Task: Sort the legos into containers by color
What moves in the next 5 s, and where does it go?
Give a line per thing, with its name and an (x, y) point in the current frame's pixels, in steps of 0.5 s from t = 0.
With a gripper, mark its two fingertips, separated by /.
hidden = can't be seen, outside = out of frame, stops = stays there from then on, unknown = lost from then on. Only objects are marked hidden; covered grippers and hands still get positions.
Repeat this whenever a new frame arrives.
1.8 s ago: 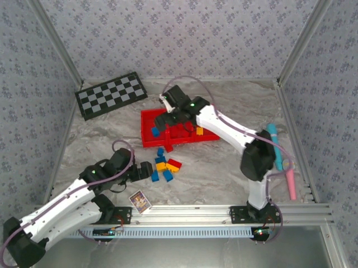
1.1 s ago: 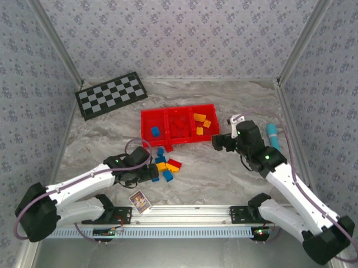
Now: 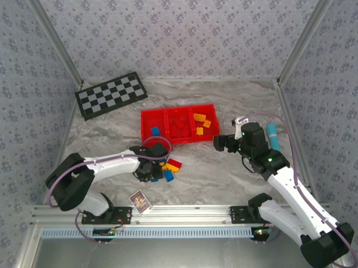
blue lego brick: (154, 176) hidden hidden hidden (154, 121) hidden hidden hidden hidden hidden hidden
robot's left gripper: (148, 177)/(158, 176) (149, 171)/(155, 170) (143, 145)/(149, 144) (148, 123)/(154, 122) (150, 120)/(158, 119) (143, 118)/(160, 117) (149, 140)/(167, 142) (152, 147)/(167, 150) (155, 149)/(166, 151) (156, 152)/(164, 153) (157, 152)/(161, 152)
robot's right gripper: (217, 137)/(237, 134) (217, 137)/(237, 135) (224, 141)/(245, 140) (230, 149)/(251, 150) stops

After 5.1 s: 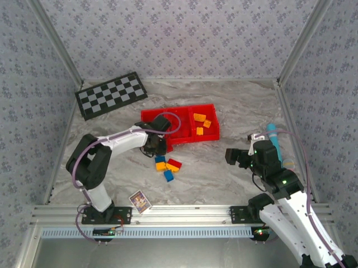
robot's left gripper: (157, 152)/(161, 152) (156, 145)/(160, 145) (150, 122)/(154, 122) (149, 120)/(153, 120) (145, 120)/(159, 119) (151, 139)/(168, 141) (155, 150)/(171, 151) (159, 146)/(174, 147) (159, 141)/(174, 141) (162, 151)/(176, 149) (156, 148)/(168, 143)

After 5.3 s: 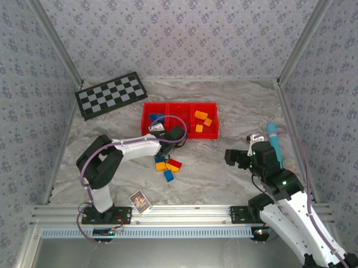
robot's left gripper: (157, 147)/(168, 142) (158, 149)/(168, 145) (159, 149)/(164, 147) (162, 137)/(168, 136) (177, 114)/(183, 114) (177, 111)/(183, 110) (180, 113)/(188, 112) (178, 111)/(192, 111) (163, 140)/(183, 143) (149, 154)/(169, 152) (146, 159)/(164, 157)

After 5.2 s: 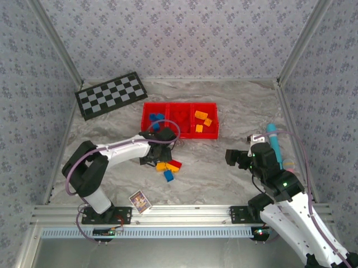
blue lego brick: hidden hidden (157, 161) (156, 161) hidden hidden (156, 118) (159, 126) stops
robot's left gripper: (147, 159)/(164, 157) (149, 159)/(165, 156) (150, 159)/(162, 157) (150, 159)/(159, 157) (143, 139)/(152, 137) (147, 111)/(155, 110) (150, 114)/(159, 113) (150, 119)/(163, 117) (143, 114)/(162, 112) (147, 138)/(166, 139) (161, 146)/(175, 161)

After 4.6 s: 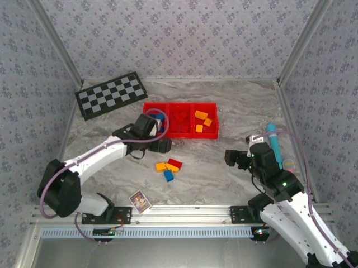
yellow lego brick: (161, 166) hidden (161, 166) (161, 166) (161, 166) (165, 156) (173, 138) (180, 119) (206, 121) (206, 126) (207, 127)
robot's left gripper: (149, 142)/(167, 145) (160, 145)/(172, 162) (156, 157)/(157, 177) (159, 158)/(160, 175) (159, 161)/(160, 174) (160, 166)/(160, 171) (159, 147)/(161, 152) (178, 113)/(182, 118) (202, 117)/(205, 122) (199, 114)/(210, 128) (184, 105)/(201, 118)

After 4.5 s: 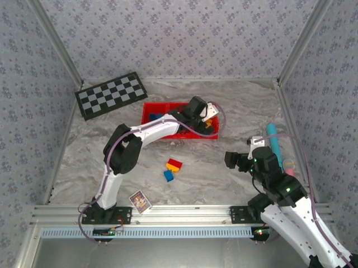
blue lego brick: (168, 175) (168, 175) (168, 175) (168, 175) hidden hidden hidden hidden hidden hidden (153, 115)
robot's left gripper: (199, 114)/(210, 128) (184, 105)/(200, 117) (169, 138)/(186, 149) (163, 160)/(176, 172) (162, 172)/(172, 184) (165, 176)/(171, 184) (156, 154)/(162, 158) (133, 121)/(140, 122) (146, 109)/(152, 109) (148, 107)/(158, 106) (143, 104)/(162, 103)

